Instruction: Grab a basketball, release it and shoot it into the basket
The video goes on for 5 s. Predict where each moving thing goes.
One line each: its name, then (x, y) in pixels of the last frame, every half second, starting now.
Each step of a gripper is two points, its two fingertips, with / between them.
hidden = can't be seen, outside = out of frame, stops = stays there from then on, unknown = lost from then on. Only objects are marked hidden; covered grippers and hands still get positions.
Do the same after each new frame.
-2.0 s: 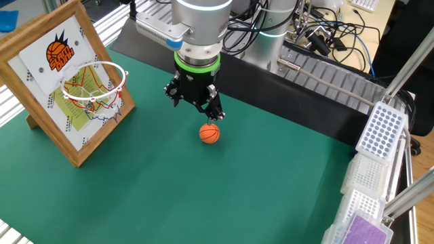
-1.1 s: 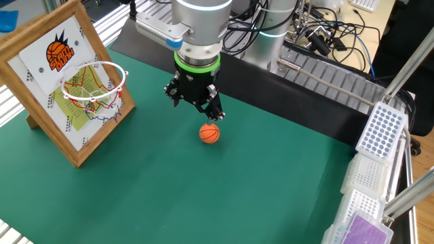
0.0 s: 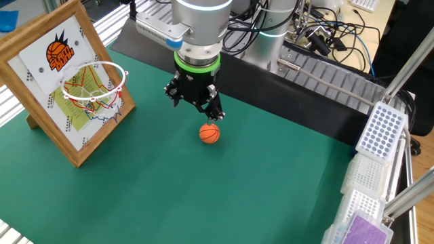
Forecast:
gripper: (210, 123)/(177, 105) (210, 124)/(180, 107) (206, 122)/(193, 113) (206, 113)/(205, 112) (208, 112)/(207, 112) (212, 119)/(205, 115) (216, 126)/(201, 117) (222, 133)/(195, 116) (222, 137)/(195, 120) (225, 141)/(199, 125) (221, 143)/(200, 130)

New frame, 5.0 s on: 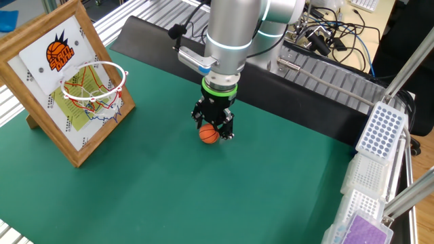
small orange basketball: (210, 134) (209, 134) (209, 135) (210, 133) (210, 128) (207, 124) (202, 120) (189, 114) (179, 105) (171, 94) (167, 95)
gripper: (222, 143)/(200, 128) (220, 142)/(201, 130) (217, 141)/(204, 133) (218, 142)/(204, 133) (221, 132)/(207, 123) (218, 132)/(203, 122) (209, 127)/(193, 117) (199, 120)/(182, 110) (188, 111)/(170, 101) (180, 100)/(162, 91) (179, 100)/(160, 91)

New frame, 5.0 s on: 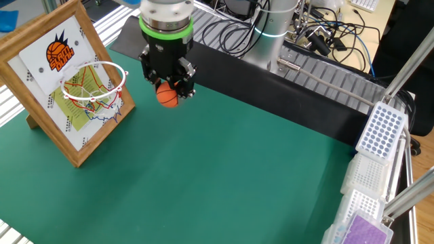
small orange basketball: (167, 95) (167, 95) (164, 92) (158, 87) (145, 78) (126, 69) (108, 64) (97, 63) (104, 101) (297, 229) (263, 199)
gripper: (179, 100)/(160, 91) (178, 101)/(160, 91) (177, 102)/(161, 90) (167, 93)/(151, 81) (149, 81)/(131, 70) (130, 73)/(111, 63) (114, 70)/(95, 60) (106, 69)/(86, 60) (106, 70)/(83, 59) (104, 71)/(88, 63) (105, 69)/(104, 68)

